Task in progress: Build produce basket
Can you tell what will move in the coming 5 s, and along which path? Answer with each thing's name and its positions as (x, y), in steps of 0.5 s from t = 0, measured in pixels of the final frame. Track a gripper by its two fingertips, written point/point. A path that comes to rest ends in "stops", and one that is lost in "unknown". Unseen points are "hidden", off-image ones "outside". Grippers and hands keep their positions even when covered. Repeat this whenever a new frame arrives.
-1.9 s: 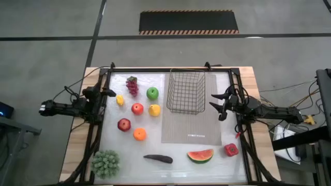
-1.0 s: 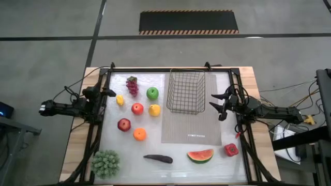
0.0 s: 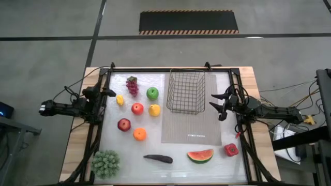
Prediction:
robot's left gripper: (101, 80)/(107, 80) (101, 80)/(107, 80) (101, 80)/(107, 80) (101, 80)/(107, 80) (104, 80)/(109, 80) (116, 91)/(116, 98) (109, 89)/(109, 96) (110, 87)/(111, 95) stops
robot's right gripper: (208, 103)/(210, 97) (208, 103)/(210, 97) (208, 103)/(210, 97) (208, 103)/(210, 96) (209, 102)/(210, 97) (209, 102)/(210, 97) (211, 99)/(212, 94) (211, 98)/(212, 92) (208, 97)/(209, 91) (197, 96)/(199, 90) (182, 98)/(183, 91)

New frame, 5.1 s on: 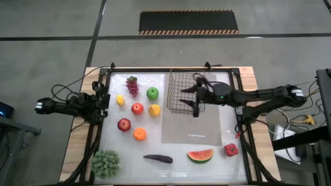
yellow pear: (154, 110) (154, 110) (154, 110) (154, 110) (154, 110) (154, 110) (154, 110) (154, 109) (154, 103) (155, 98) (172, 88)
robot's right gripper: (178, 99)/(179, 91) (163, 102)/(164, 94) (154, 105)/(155, 98) (150, 104)/(151, 97) (148, 106)/(149, 96) (151, 110)/(152, 100) (151, 111)/(152, 103) (152, 108)/(152, 106) (149, 107)/(150, 104) (153, 95)/(154, 93) (175, 84)/(176, 82)

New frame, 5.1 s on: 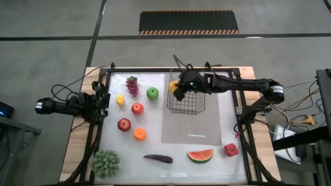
robot's left gripper: (111, 87)/(112, 94) (111, 87)/(112, 94) (111, 86)/(112, 93) (111, 86)/(112, 93) (111, 86)/(112, 93) (111, 86)/(112, 93) (118, 89)/(119, 96) (136, 93)/(136, 98) (137, 106)/(140, 111) (137, 106)/(140, 115) (139, 103)/(140, 112)
robot's right gripper: (177, 83)/(179, 82) (182, 81)/(183, 80) (177, 81)/(179, 80) (177, 81)/(180, 80) (177, 81)/(182, 78) (181, 101)/(183, 96) (188, 124)/(187, 119) (192, 122)/(191, 118) stops

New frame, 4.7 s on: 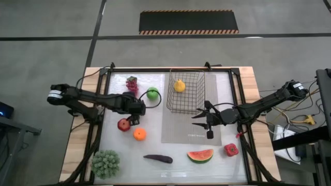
bright red pomegranate: hidden (137, 108) (138, 108) (138, 109) (139, 109) (139, 109) (143, 107) (158, 104) (177, 100) (190, 99) (189, 94)
robot's left gripper: (138, 105)/(140, 114) (138, 103)/(140, 112) (139, 103)/(140, 111) (139, 103)/(141, 111) (139, 102)/(141, 112) (139, 103)/(141, 113) (141, 104)/(143, 112) (157, 98)/(160, 107) (177, 95)/(179, 105) (189, 91)/(191, 101) (190, 91)/(192, 99)
robot's right gripper: (192, 123)/(192, 119) (192, 123)/(192, 119) (192, 123)/(192, 119) (192, 123)/(192, 119) (192, 123)/(192, 119) (192, 123)/(192, 119) (194, 122)/(194, 118) (201, 113)/(201, 109) (208, 106)/(208, 102) (215, 105)/(215, 101) (215, 107)/(215, 103)

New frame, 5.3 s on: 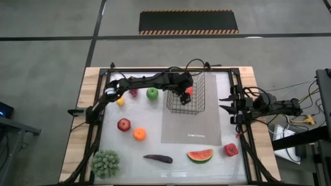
bright red pomegranate: (187, 91) (184, 92) (183, 94) (183, 98) stops
robot's left gripper: (185, 87)/(189, 95) (182, 88)/(185, 95) (181, 88)/(185, 97) (181, 88)/(185, 97) (190, 95)/(191, 103) (187, 98)/(187, 98) (188, 91)/(188, 91) (177, 105)/(177, 105) (166, 102)/(166, 102) stops
robot's right gripper: (215, 107)/(215, 103) (215, 107)/(215, 103) (215, 107)/(215, 103) (215, 107)/(215, 103) (215, 107)/(215, 102) (215, 106)/(215, 102) (213, 107)/(213, 103) (202, 105)/(202, 105) (192, 97)/(192, 97) (188, 98)/(188, 98) (187, 99)/(187, 99)

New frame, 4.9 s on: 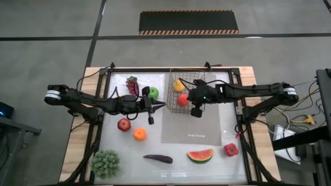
robot's left gripper: (166, 103)/(166, 103) (166, 103)/(166, 103) (166, 103)/(166, 103) (166, 103)/(166, 103) (166, 102)/(166, 103) (166, 103)/(166, 103) (166, 103)/(166, 103) (164, 98)/(164, 99) (129, 101)/(129, 101) (122, 100)/(123, 100) (119, 99)/(125, 99)
robot's right gripper: (187, 99)/(187, 99) (187, 100)/(187, 100) (187, 100)/(187, 100) (187, 100)/(188, 97) (186, 98)/(187, 94) (186, 98)/(187, 95) (190, 98)/(190, 98) (193, 104)/(193, 104) (192, 104)/(192, 104) (193, 107)/(193, 107) (193, 108)/(193, 108)

